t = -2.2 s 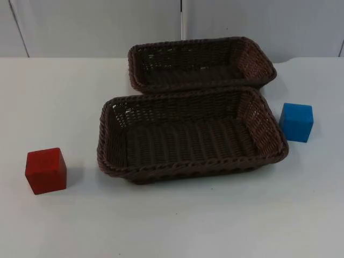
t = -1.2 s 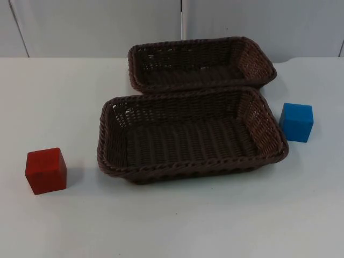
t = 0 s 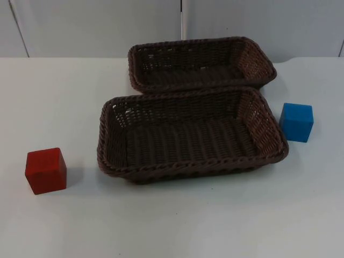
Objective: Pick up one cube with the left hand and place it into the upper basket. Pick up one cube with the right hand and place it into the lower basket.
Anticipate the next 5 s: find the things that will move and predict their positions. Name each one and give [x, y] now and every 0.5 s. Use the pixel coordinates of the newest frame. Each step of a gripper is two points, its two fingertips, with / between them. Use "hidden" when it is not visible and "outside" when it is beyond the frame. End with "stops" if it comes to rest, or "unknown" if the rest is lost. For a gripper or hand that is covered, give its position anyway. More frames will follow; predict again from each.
red cube: [46, 171] [46, 171] [46, 171] [46, 171] [46, 171] [46, 171] [46, 171] [46, 171] [46, 171] [41, 152] [34, 127]
robot's left gripper: outside outside outside outside/[23, 76] outside/[43, 101] outside/[52, 122] [5, 150]/[60, 141] [20, 167]/[70, 159] [23, 176]/[71, 168] [34, 180]/[61, 176] [27, 131]/[55, 126]

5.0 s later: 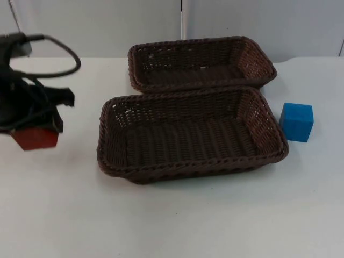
red cube: [34, 127] [27, 97] [21, 70] [23, 50] [42, 7] [108, 6] [162, 19] [179, 56] [179, 69] [180, 73] [181, 74]
robot's left gripper: [27, 131]/[55, 126] [12, 76]/[42, 72] [11, 72]/[41, 67] [13, 52]/[43, 47] [29, 4]/[58, 0] [104, 2]/[129, 0] [163, 9]/[185, 10] [175, 55]/[195, 57] [174, 62]/[192, 65] [172, 66]/[194, 70] [168, 28]/[205, 33]

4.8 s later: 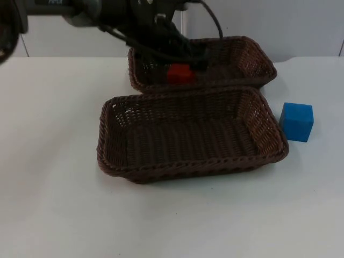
robot's left gripper: [167, 59]/[202, 64] outside outside outside outside outside outside outside outside outside outside

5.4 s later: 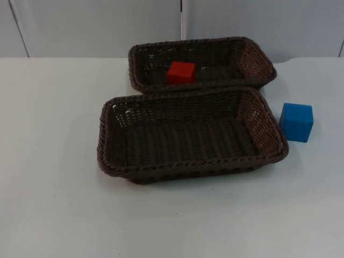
blue cube: [296, 123] [296, 123] [296, 123] [296, 123] [296, 123] [296, 123] [296, 123] [302, 124] [310, 107] [332, 51] [335, 44]
robot's right gripper: outside outside outside outside [309, 93]/outside [298, 90]/[343, 99] [295, 90]/[339, 99] [288, 130]/[327, 138] [296, 120]/[319, 125] [323, 55]/outside [336, 53]/outside

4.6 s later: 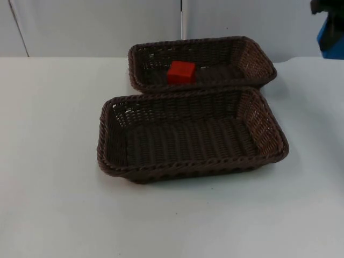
blue cube: [337, 39] [334, 45] [276, 60] [246, 80] [227, 100] [207, 120] [202, 129] [202, 132] stops
robot's right gripper: [329, 48]/outside [333, 55]/outside [270, 71]/[295, 65] [230, 74]/[252, 64] [216, 112]/[237, 102] [196, 130]/[215, 120] [195, 147]/[214, 136] [188, 107]/[217, 92] [199, 13]/[236, 2] [249, 8]/outside outside

